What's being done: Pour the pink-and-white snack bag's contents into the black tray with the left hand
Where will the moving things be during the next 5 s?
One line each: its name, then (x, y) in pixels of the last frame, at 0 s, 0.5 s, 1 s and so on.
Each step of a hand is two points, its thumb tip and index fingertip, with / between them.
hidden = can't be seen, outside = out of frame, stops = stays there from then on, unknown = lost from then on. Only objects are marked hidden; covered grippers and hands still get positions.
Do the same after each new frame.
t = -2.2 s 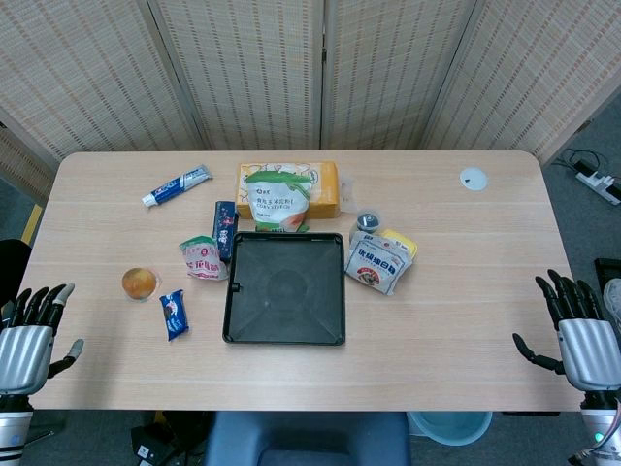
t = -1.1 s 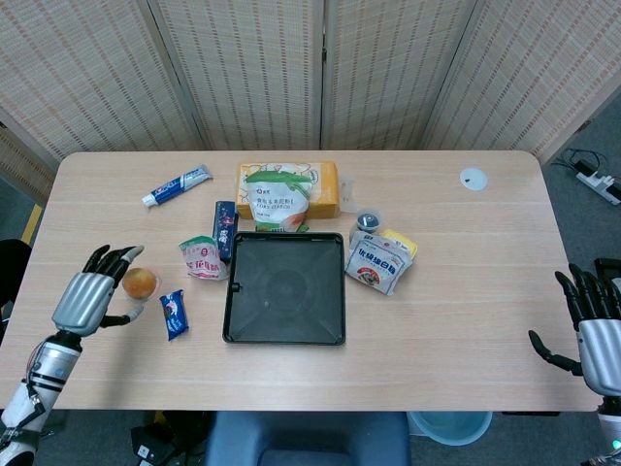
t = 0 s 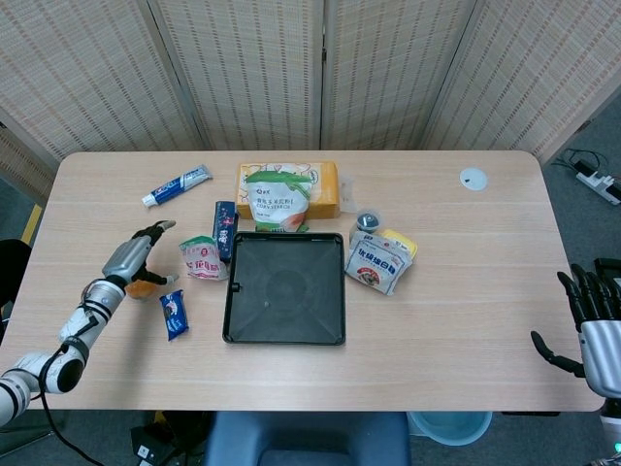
pink-and-white snack bag: (203, 259) (203, 259) (202, 261) (200, 265) (201, 260) (202, 260) (200, 262) (191, 261) (185, 256) (201, 256) (223, 260)
left robot hand: (178, 277)/(175, 222) (191, 282)/(188, 231) (205, 284)/(203, 235) (208, 284)/(208, 241) (203, 286)/(193, 247) (209, 285)/(195, 248) (210, 281)/(195, 248) (201, 277)/(187, 244) (196, 272)/(191, 238) (208, 271)/(214, 236) (225, 273)/(237, 238)
right robot hand: (533, 332)/(558, 273) (531, 331)/(555, 272) (532, 331)/(556, 272) (532, 332)/(557, 273) (530, 331)/(555, 272) (532, 333)/(557, 273) (533, 332)/(559, 272) (531, 329)/(556, 270) (525, 326)/(548, 266) (520, 325)/(542, 263) (519, 324)/(539, 263)

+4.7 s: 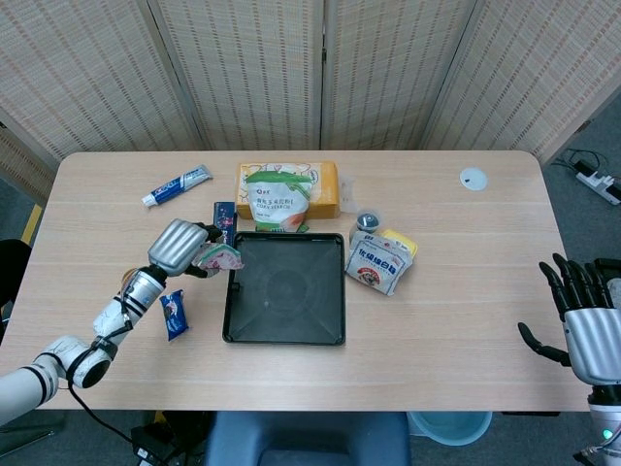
pink-and-white snack bag: (212, 257) (231, 262) (235, 265) (233, 271) (232, 274) (232, 273) (236, 274) (248, 271) (235, 264) (208, 262) (206, 262)
left robot hand: (215, 272)/(225, 236) (231, 274)/(244, 240) (235, 275)/(248, 243) (233, 280)/(250, 250) (233, 282)/(251, 253) (233, 281)/(251, 253) (237, 282)/(254, 253) (248, 283)/(260, 248) (241, 281)/(243, 240) (215, 278)/(215, 241) (212, 279)/(213, 243)

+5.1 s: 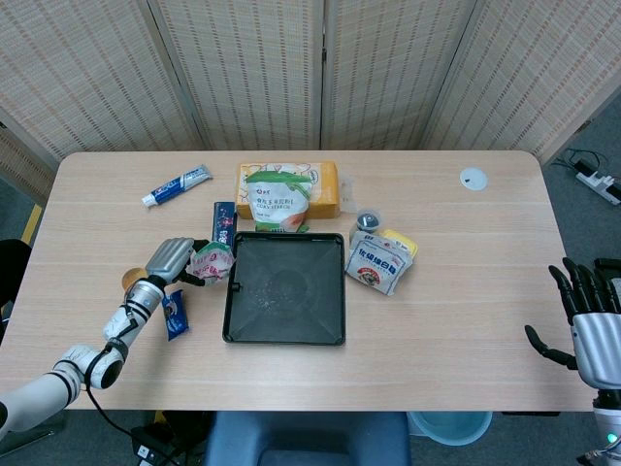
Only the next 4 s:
left robot hand: (214, 280)/(215, 244) (213, 276)/(213, 241) (211, 275)/(212, 237) (204, 269)/(210, 218) (191, 267)/(195, 216) (188, 257)/(189, 208) (178, 254)/(177, 206) (120, 258)/(107, 209) (77, 311)/(60, 260)
right robot hand: (527, 326)/(549, 267) (527, 326)/(550, 267) (527, 326)/(550, 266) (527, 325)/(550, 265) (528, 326)/(551, 266) (530, 327)/(554, 268) (532, 327)/(556, 267) (526, 327)/(545, 266) (515, 326)/(532, 266)

